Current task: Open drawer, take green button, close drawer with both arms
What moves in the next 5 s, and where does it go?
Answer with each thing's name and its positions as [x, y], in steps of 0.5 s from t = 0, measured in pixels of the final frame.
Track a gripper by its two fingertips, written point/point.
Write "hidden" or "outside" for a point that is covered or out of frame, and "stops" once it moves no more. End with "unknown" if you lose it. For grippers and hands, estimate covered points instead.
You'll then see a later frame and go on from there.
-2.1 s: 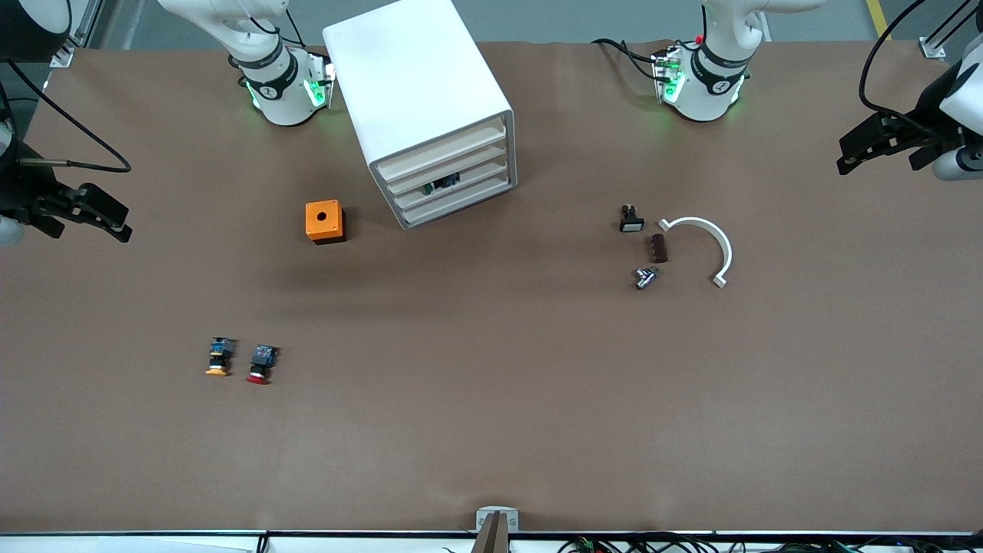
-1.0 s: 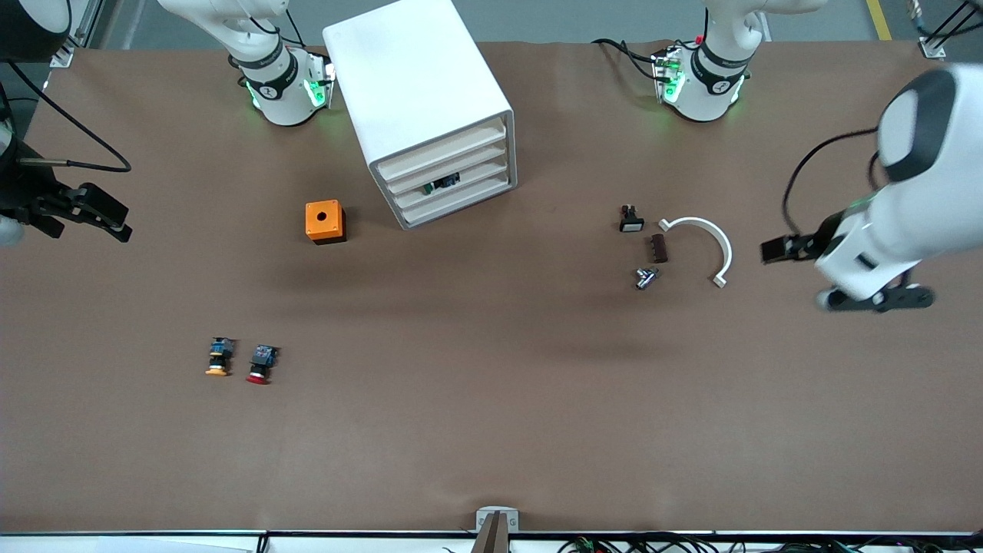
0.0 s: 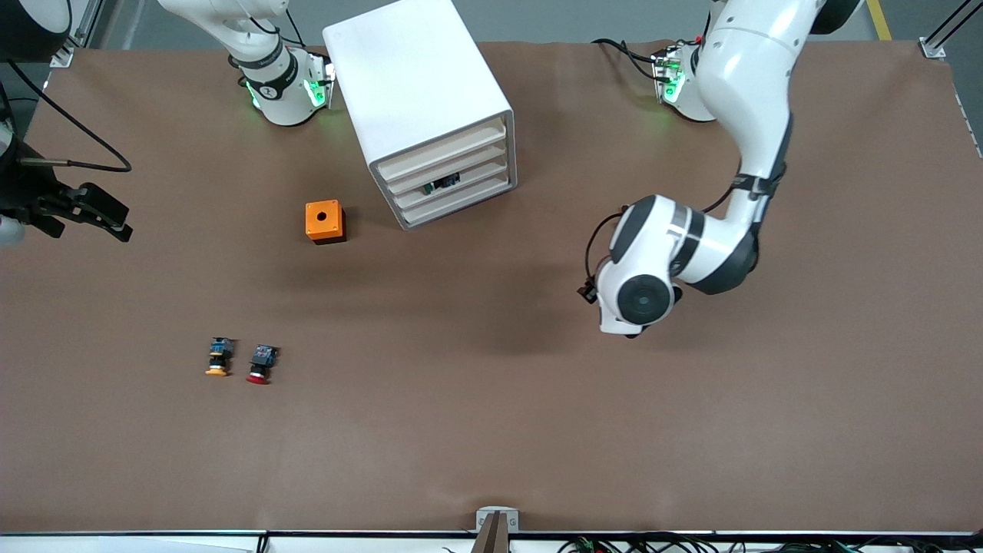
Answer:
green push button: [441, 183] [441, 183] [441, 183] [441, 183] [441, 183] [441, 183] [441, 183] [444, 188] [456, 209] [472, 238] [472, 240]
white drawer: [430, 147] [430, 147] [430, 147] [430, 147] [430, 147] [430, 147] [430, 147] [433, 153] [444, 174] [459, 202] [459, 203]
robot's left gripper: [590, 280]/[622, 251] [571, 275]/[594, 240] [562, 267]/[574, 226] [552, 256]/[555, 218] [528, 221]/[531, 190] [495, 198]/[498, 172] [480, 178]/[482, 159] [478, 174]/[478, 169] [498, 213]/[498, 207] [510, 232]/[510, 227] [523, 259]/[523, 232]
robot's right gripper: [63, 232]/[126, 236] [64, 231]/[126, 235] [64, 231]/[127, 235] [65, 230]/[128, 234] [68, 229]/[130, 232] [72, 228]/[134, 231] [73, 228]/[135, 231] [73, 229]/[135, 232] [82, 232]/[143, 234] [182, 230]/[235, 245] [322, 233]/[358, 265]

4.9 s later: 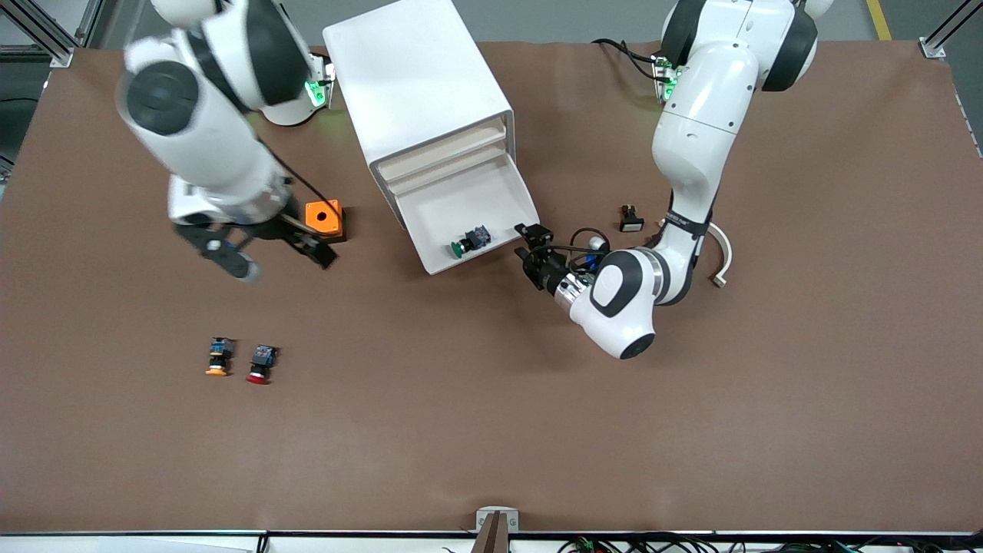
green push button: [472, 240] [472, 240] [472, 240] [472, 240] [472, 241] [420, 273] [362, 308] [305, 344] [298, 359] [301, 370] [301, 370]
robot's left gripper: [516, 248]/[516, 227] [558, 285]/[556, 249] [606, 312]/[605, 267] [643, 300]/[657, 249] [652, 293]/[677, 247] [645, 288]/[683, 252] [642, 301]/[687, 276] [637, 308]/[684, 289] [595, 317]/[641, 304] [566, 314]/[612, 306] [531, 304]/[574, 294]
robot's right gripper: [286, 234]/[326, 263] [400, 223]/[428, 258] [446, 222]/[470, 255] [459, 220]/[481, 251] [467, 232]/[477, 245] [452, 243]/[464, 255] [363, 293]/[380, 302] [289, 335]/[308, 339] [296, 360]/[313, 363] [284, 364]/[307, 368] [246, 374]/[285, 382]

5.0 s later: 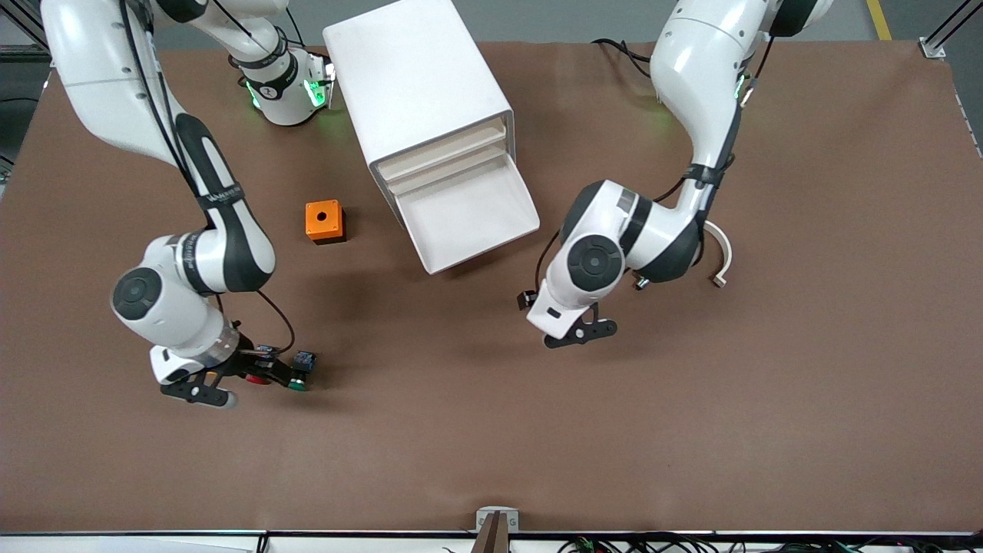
white drawer: [459, 203] [459, 203] [459, 203] [445, 177] [433, 155] [431, 149] stops
robot's left gripper: [530, 303]/[573, 293] [485, 274]/[524, 260] [476, 267]/[514, 251] [454, 237]/[491, 222] [437, 213]/[473, 198] [445, 232]/[479, 213] [539, 305]/[577, 278] [648, 311]/[694, 287] [755, 282]/[810, 267] [806, 255]/[866, 245] [858, 215]/[925, 214]
robot's right gripper: [244, 374]/[284, 381] [167, 358]/[213, 363] [84, 289]/[138, 296] [71, 242]/[127, 247] [61, 219]/[120, 224] [34, 214]/[93, 222] [28, 221]/[90, 225] stops

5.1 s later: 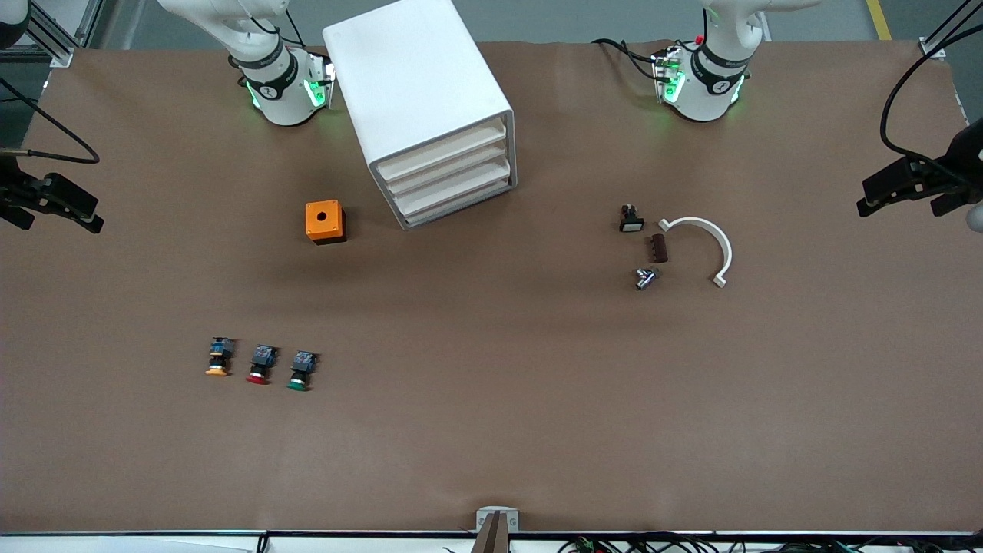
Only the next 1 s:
robot's left gripper: [860, 210]/[927, 208] [843, 176]/[909, 175] [839, 173]/[905, 173]

